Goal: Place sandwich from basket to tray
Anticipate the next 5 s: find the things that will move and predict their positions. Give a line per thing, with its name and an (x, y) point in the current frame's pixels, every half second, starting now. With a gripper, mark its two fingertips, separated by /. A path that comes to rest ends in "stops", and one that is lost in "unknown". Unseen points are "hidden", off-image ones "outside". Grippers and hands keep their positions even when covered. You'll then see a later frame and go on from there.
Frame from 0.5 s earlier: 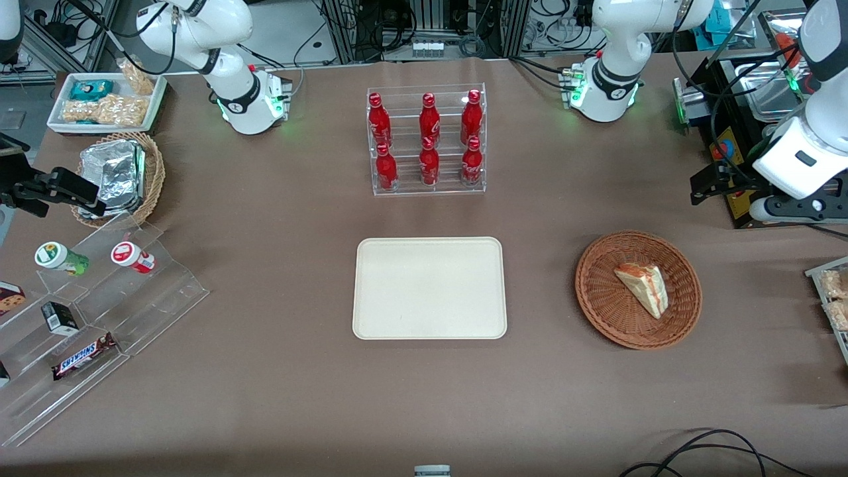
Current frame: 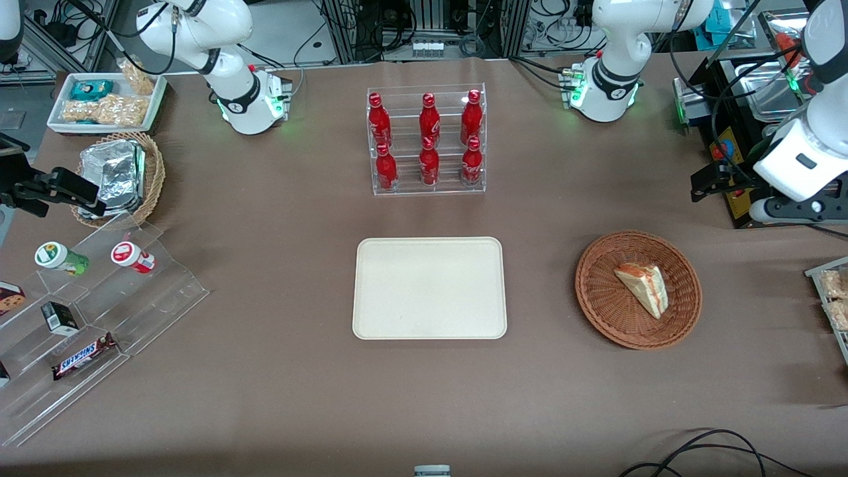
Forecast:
triangular sandwich: (643, 288) (643, 288) (643, 288) (643, 286) (621, 284) (559, 289) (465, 295) (431, 291) stops
gripper: (695, 198)/(748, 198) (663, 235)/(708, 234) (641, 283)/(672, 264) (640, 291)/(657, 268) (644, 273)/(649, 268) (567, 278)/(573, 277) (462, 279)/(468, 278) (432, 275)/(438, 275) (424, 277)/(445, 275) (474, 256)/(517, 246) (573, 256)/(616, 244)

